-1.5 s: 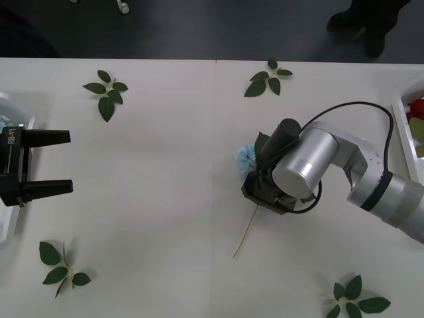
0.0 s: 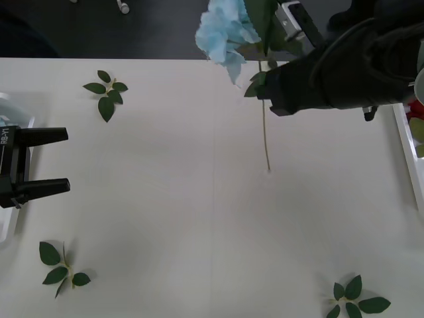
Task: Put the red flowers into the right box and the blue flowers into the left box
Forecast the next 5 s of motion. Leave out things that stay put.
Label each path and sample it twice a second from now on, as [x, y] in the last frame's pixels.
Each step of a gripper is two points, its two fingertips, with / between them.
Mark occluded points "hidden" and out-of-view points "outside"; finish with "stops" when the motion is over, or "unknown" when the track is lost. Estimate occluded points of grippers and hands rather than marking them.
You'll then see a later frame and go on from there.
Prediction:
blue flower with stem: [244, 53] [220, 41] [153, 52] [74, 70] [64, 81] [60, 86] [51, 80] [30, 69] [10, 180] hidden hidden
robot's left gripper: [67, 181]/[66, 136] [69, 175]/[66, 131] [75, 177]/[73, 133] [100, 176]/[100, 132] [121, 174]/[121, 133] [126, 156]/[126, 153] [125, 154]/[125, 154] [79, 139]/[79, 139] outside outside outside
robot's right gripper: [257, 88]/[257, 88] [226, 63]/[227, 63] [180, 83]/[180, 83] [117, 108]/[117, 108] [102, 129]/[102, 129] [102, 129]/[102, 129] [95, 140]/[109, 116] [86, 154]/[117, 105] [137, 143]/[163, 99] [225, 138]/[235, 85] [315, 182]/[305, 132]

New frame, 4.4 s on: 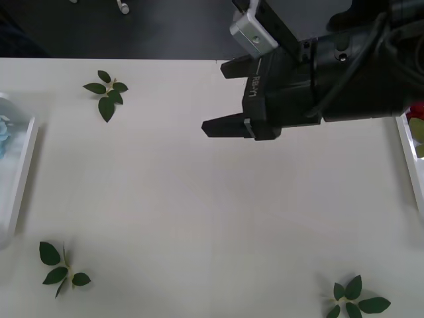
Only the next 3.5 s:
robot's left gripper: outside outside outside outside outside [22, 198]/outside [32, 183]/[28, 141] [63, 162]/[63, 119]
robot's right gripper: [206, 123]/[222, 72] [303, 172]/[294, 120] [340, 199]/[331, 152] [327, 183]/[327, 139] stops

